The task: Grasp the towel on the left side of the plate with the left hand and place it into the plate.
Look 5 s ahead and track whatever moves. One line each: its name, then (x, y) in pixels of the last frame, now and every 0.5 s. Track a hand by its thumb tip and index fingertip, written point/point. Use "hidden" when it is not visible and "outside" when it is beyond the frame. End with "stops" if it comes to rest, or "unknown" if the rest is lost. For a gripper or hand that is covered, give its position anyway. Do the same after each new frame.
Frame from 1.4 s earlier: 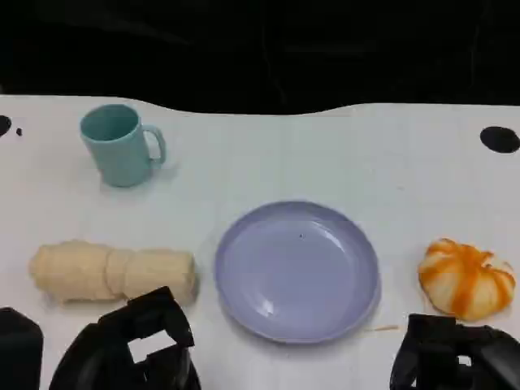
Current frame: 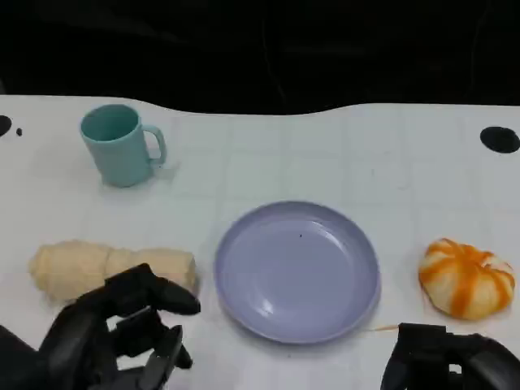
rolled beige towel: (114, 274) (114, 274) (114, 274) (114, 274) (110, 271) (110, 267) (102, 246) (180, 188) (264, 214) (281, 249) (288, 263)
left black robot hand: (178, 327)/(197, 307) (177, 327)/(176, 232) (132, 305)/(154, 199) (123, 303)/(147, 228) (115, 299)/(138, 249) (133, 292)/(147, 241) (130, 271)/(137, 215) (201, 219)/(211, 160) (276, 247)/(294, 188) (277, 273)/(317, 216) (265, 281)/(310, 236)

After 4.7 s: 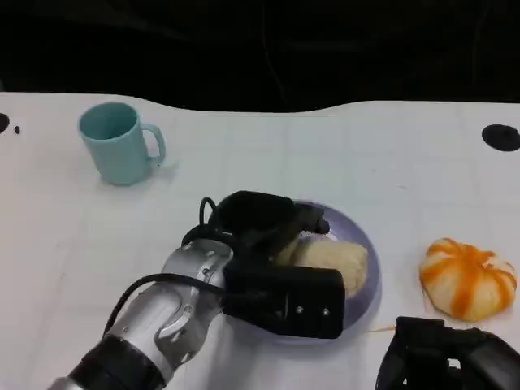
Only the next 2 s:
left black robot hand: (278, 284)/(327, 227) (257, 279)/(298, 243) (236, 274)/(270, 259) (214, 280)/(239, 281) (189, 328)/(200, 324)

